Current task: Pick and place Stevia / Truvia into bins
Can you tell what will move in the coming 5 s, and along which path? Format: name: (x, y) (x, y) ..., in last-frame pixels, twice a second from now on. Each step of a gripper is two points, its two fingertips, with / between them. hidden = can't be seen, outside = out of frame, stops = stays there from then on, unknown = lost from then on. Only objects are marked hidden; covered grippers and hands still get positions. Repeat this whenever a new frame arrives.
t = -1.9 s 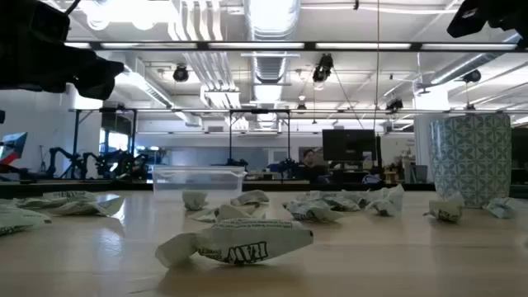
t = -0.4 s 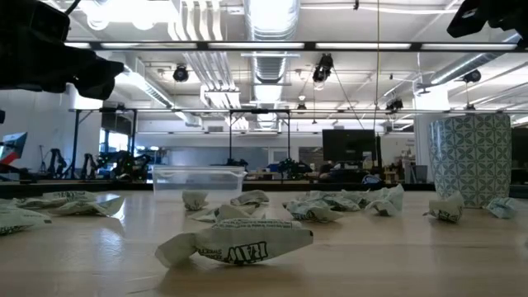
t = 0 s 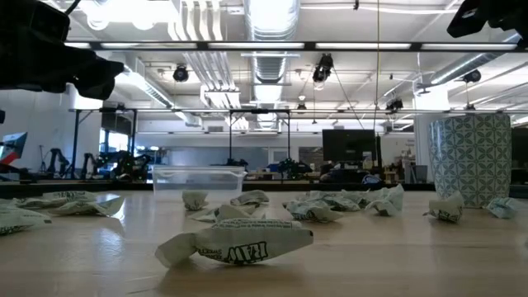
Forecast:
crumpled stevia packet: (69, 198) (69, 198) (69, 198) (69, 198) (69, 198) (69, 198) (69, 198) (69, 198) (69, 198) (70, 196) (78, 174)
robot's left gripper: (119, 80)/(96, 72) (119, 79)/(95, 72) (117, 58)/(91, 40) (118, 34)/(92, 12) (121, 46)/(97, 23) (126, 73)/(103, 53) (127, 99)/(112, 84) (84, 150)/(74, 146) (81, 183)/(73, 187) (75, 194)/(66, 199) (84, 172)/(83, 173)
robot's right gripper: outside outside outside outside outside (325, 78)/(321, 79) (323, 109)/(320, 107) (340, 111)/(337, 110) (339, 108)/(334, 107) (347, 115)/(342, 114) (349, 115)/(344, 114)

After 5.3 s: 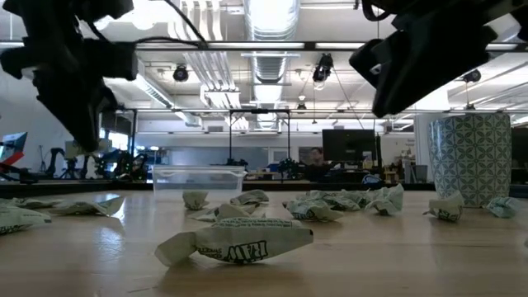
crumpled stevia packet: (87, 148) (183, 130) (189, 165) (193, 193) stops
crumpled stevia packet: (308, 198) (308, 198) (308, 198) (308, 198) (308, 198) (307, 198) (306, 197) (279, 172) (234, 144) (221, 193) (221, 193)
robot's left gripper: (94, 145)/(94, 145) (186, 130)/(186, 130) (192, 136)/(192, 140) (193, 112)/(193, 115) (189, 104)/(189, 105) (189, 104)/(189, 105) (189, 104)/(189, 105) (184, 109)/(183, 111) (169, 122)/(166, 125) (150, 124)/(144, 121) (69, 157)/(53, 154)
robot's right gripper: (387, 113)/(378, 115) (377, 108)/(369, 109) (323, 121)/(320, 121) (304, 161)/(305, 162) (301, 183)/(303, 182) (303, 192)/(305, 189) (308, 202)/(308, 201) (281, 173)/(281, 173) (228, 136)/(228, 136) (222, 151)/(225, 149) (254, 119)/(251, 119)

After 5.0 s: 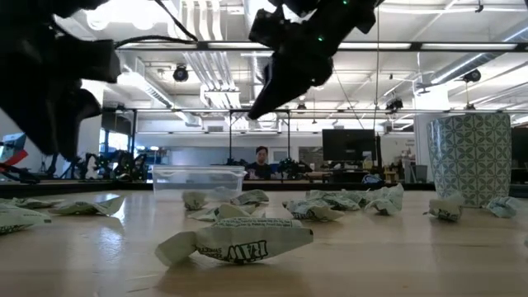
crumpled stevia packet: (35, 203) (32, 198) (30, 194) (118, 150) (179, 144) (196, 180) (202, 194) stops
crumpled stevia packet: (446, 208) (446, 208) (446, 208) (446, 208) (442, 208) (436, 208) (426, 208) (411, 207) (398, 205) (356, 151) (275, 130)
robot's left gripper: (69, 157)/(53, 154) (43, 197)/(23, 203) (25, 200)/(24, 200) (132, 128)/(132, 128) (192, 138)/(192, 139) (198, 129)/(196, 137) (194, 109)/(193, 114) (186, 115)/(184, 120) (186, 110)/(183, 113) (167, 108)/(159, 107) (100, 105)/(74, 94)
robot's right gripper: (254, 119)/(251, 119) (287, 123)/(279, 125) (352, 129)/(340, 132) (434, 117)/(416, 123) (467, 169)/(450, 169) (487, 209)/(457, 205) (456, 212)/(432, 207) (429, 203)/(410, 196) (423, 212)/(417, 210) (370, 159)/(370, 159) (248, 112)/(248, 112)

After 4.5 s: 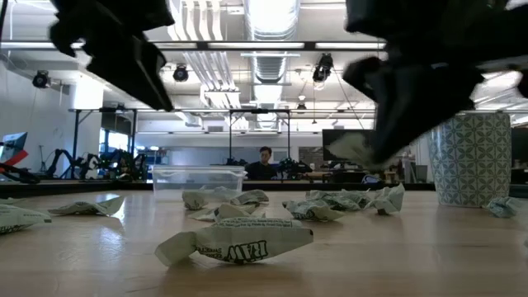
crumpled stevia packet: (356, 151) (275, 130) (225, 132) (219, 168) (216, 190) stops
crumpled stevia packet: (87, 207) (87, 207) (87, 207) (87, 207) (87, 207) (97, 192) (150, 130) (186, 106) (194, 124) (189, 155) (184, 187)
robot's left gripper: (167, 108)/(159, 107) (100, 105)/(74, 94) (73, 118)/(39, 104) (82, 149)/(52, 147) (89, 198)/(67, 211) (78, 202)/(77, 203) (152, 107)/(152, 107) (184, 113)/(184, 113) (184, 125)/(184, 125) (181, 140)/(181, 140) (185, 135)/(178, 145)
robot's right gripper: (370, 159)/(370, 159) (248, 112)/(248, 112) (224, 141)/(224, 141) (225, 145)/(226, 142) (259, 119)/(256, 117) (344, 126)/(332, 127) (460, 162)/(442, 160) (490, 173)/(483, 170) (498, 176)/(504, 175) outside (502, 188)/(526, 188)

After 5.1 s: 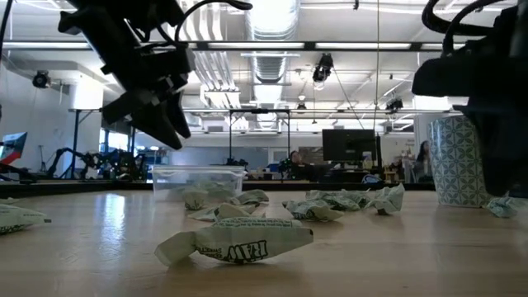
crumpled stevia packet: (501, 207) (503, 207) (471, 190) (387, 148) (303, 106) (240, 100) (224, 137) (221, 188) stops
crumpled stevia packet: (5, 202) (5, 202) (5, 202) (5, 202) (5, 202) (5, 202) (5, 202) (5, 202) (5, 202) (5, 202) (26, 194)
robot's left gripper: (185, 134)/(178, 145) (186, 133)/(178, 144) (186, 133)/(178, 144) (183, 125)/(177, 134) (168, 105)/(157, 102) (136, 118)/(118, 111) (126, 131)/(108, 123) (117, 138)/(98, 133) (12, 169)/(8, 172) outside outside
robot's right gripper: (502, 194)/outside (481, 197)/(521, 199) (503, 215)/outside (413, 168)/(414, 168) (310, 108)/(310, 108) (243, 113)/(243, 113) (229, 148)/(229, 148) (229, 158)/(228, 155) (268, 142)/(265, 141) (289, 126)/(283, 127) (315, 133)/(308, 134)

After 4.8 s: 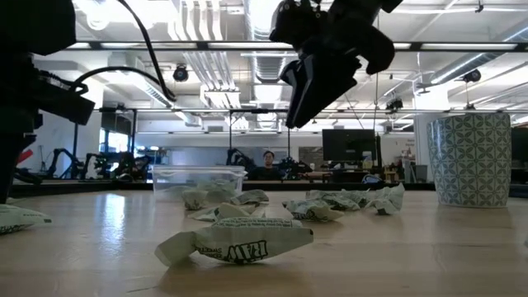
crumpled stevia packet: (5, 202) (57, 182) (109, 163) (161, 143) (177, 178) (183, 186) stops
crumpled stevia packet: (355, 197) (355, 197) (355, 197) (355, 197) (355, 197) (355, 197) (355, 197) (354, 197) (322, 173) (259, 135) (235, 141)
robot's left gripper: outside outside (45, 178)/(45, 178) (169, 137)/(169, 137) (183, 149)/(182, 152) (193, 132)/(191, 142) (185, 134)/(180, 143) (182, 131)/(177, 139) (145, 113)/(137, 111) (97, 117)/(81, 112) (80, 128)/(59, 123)
robot's right gripper: (297, 127)/(291, 128) (333, 133)/(325, 134) (368, 131)/(362, 132) (364, 134)/(361, 133) (362, 146)/(359, 144) (346, 177)/(344, 172) (348, 185)/(346, 183) (350, 199)/(349, 197) (324, 181)/(324, 181) (248, 132)/(248, 132) (230, 142)/(230, 142)

